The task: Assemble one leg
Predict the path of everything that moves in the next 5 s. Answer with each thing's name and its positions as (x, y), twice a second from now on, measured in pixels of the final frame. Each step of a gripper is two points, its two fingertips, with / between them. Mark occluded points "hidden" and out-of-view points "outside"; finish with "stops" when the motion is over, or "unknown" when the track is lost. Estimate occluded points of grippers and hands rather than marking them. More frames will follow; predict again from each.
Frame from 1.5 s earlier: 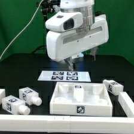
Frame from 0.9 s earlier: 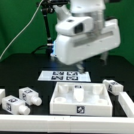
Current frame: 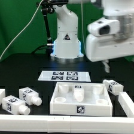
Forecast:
white table leg with tags: (114, 87) (114, 87) (114, 87) (114, 87) (114, 87) (114, 87) (114, 87) (114, 87) (113, 87) (110, 86) (110, 86)
gripper: (112, 71)/(132, 68) (123, 77)/outside (109, 81)/(129, 77) (108, 80)/(128, 76) (104, 80)/(123, 78) (106, 79)/(124, 78) (113, 81)/(132, 81) (115, 88)/(133, 88) (114, 90)/(129, 90) (120, 90)/(121, 90) (120, 73)/(120, 73)

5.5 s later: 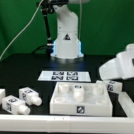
white table leg with tags: (110, 86) (110, 86) (110, 86) (110, 86) (110, 86) (110, 86) (111, 85) (109, 78) (105, 65) (97, 59) (92, 57)
white square tabletop: (81, 99) (81, 99) (81, 99) (81, 99) (81, 99) (79, 99) (78, 99) (77, 99) stops
white table leg with tags: (79, 93) (79, 93) (79, 93) (79, 93) (78, 93) (75, 93) (75, 93) stops
gripper: (117, 75)/(123, 75) (116, 81)/(130, 75) (115, 88)/(129, 80) (114, 90)/(127, 82) (114, 89)/(126, 82) (111, 90)/(123, 82) (113, 88)/(121, 84) (110, 80)/(116, 76) (104, 67)/(110, 64) (99, 67)/(105, 64) (90, 58)/(98, 56)

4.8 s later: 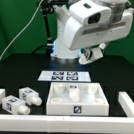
white table leg with tags: (92, 56) (93, 59) (92, 62) (92, 70) (101, 79) (95, 80) (93, 82) (98, 81) (100, 78) (101, 81) (103, 85)
gripper: (90, 56)/(98, 54) (87, 59)/(96, 57) (89, 59)/(98, 58) (82, 64)/(92, 63) (97, 73)/(107, 72) (93, 73)/(103, 72) (88, 78)/(99, 78) (95, 76)/(106, 75) (95, 72)/(106, 72) (97, 75)/(107, 74) (99, 77)/(109, 76)

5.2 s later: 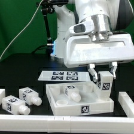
white table leg with tags: (104, 86) (103, 88) (102, 87) (102, 87) (102, 87) (102, 87) (102, 87) (102, 87) (103, 87) (106, 88) (112, 88)
white square tabletop: (78, 99) (78, 99) (78, 99) (78, 99) (78, 99) (78, 99) (78, 99) (78, 99) (78, 99) (82, 99) (89, 100)
white table leg with tags: (72, 93) (72, 94) (72, 94) (72, 94) (72, 94) (72, 94) (72, 94) (72, 94) (72, 94) (76, 94) (83, 94)
gripper: (100, 79)/(110, 78) (98, 83)/(108, 82) (93, 79)/(115, 77) (95, 71)/(118, 69) (95, 66)/(119, 63) (92, 67)/(116, 62) (95, 73)/(119, 69) (92, 82)/(116, 78) (96, 81)/(112, 78) (99, 80)/(109, 79) (101, 81)/(111, 80)

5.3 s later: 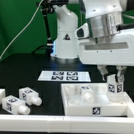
white table leg with tags: (115, 89) (116, 89) (117, 89) (117, 89) (118, 89) stops
white table leg with tags: (87, 94) (89, 94) (90, 94) stops
gripper: (109, 80)/(118, 81) (108, 80)/(123, 82) (107, 80)/(131, 80) (106, 81)/(132, 79) (107, 82)/(129, 79) (114, 82)/(123, 80) (112, 81)/(123, 81) (116, 81)/(125, 82) (111, 80)/(128, 83) (106, 81)/(132, 82) (109, 83)/(131, 81)

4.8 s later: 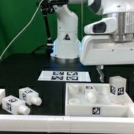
gripper: (107, 81)/(132, 80) (111, 84)/(128, 81) (115, 83)/(124, 82) (112, 83)/(123, 83) (116, 82)/(124, 84) (108, 81)/(128, 86) (105, 82)/(131, 85) (105, 84)/(129, 84) (111, 85)/(123, 84) (112, 84)/(123, 84) (116, 83)/(126, 85)

